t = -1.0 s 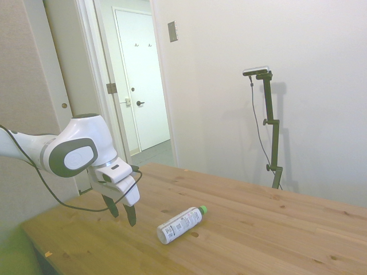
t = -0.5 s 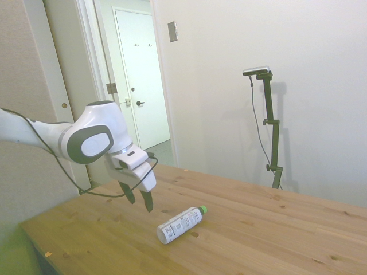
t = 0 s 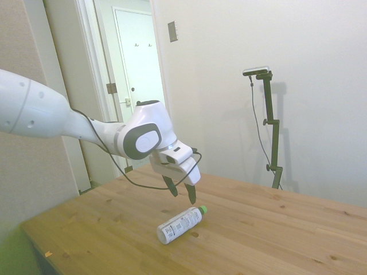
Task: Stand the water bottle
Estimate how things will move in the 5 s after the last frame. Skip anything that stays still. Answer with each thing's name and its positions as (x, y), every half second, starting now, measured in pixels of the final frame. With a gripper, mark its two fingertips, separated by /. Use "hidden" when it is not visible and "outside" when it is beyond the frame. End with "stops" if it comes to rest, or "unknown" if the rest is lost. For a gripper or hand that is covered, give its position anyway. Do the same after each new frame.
water bottle with green cap: (181, 225) (181, 225) (181, 225) (181, 225) (181, 225) (183, 216) (191, 193) (202, 173) (211, 168) (213, 173) (211, 178)
gripper: (196, 201)/(180, 194) (206, 207)/(191, 199) (209, 215)/(195, 207) (209, 218)/(196, 210) (208, 217)/(198, 212) (206, 205)/(202, 203) (199, 169)/(195, 169) (205, 149)/(201, 149) (214, 147)/(211, 147) (212, 154)/(209, 154) (211, 158)/(208, 157)

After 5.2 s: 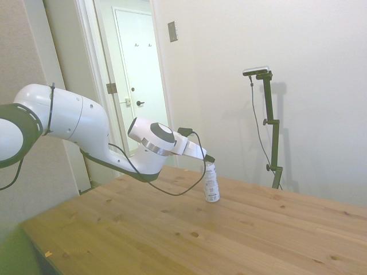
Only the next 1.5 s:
gripper: (212, 160)/(208, 159) (215, 158)/(207, 156) (206, 150)/(194, 147) (182, 169)/(169, 165)

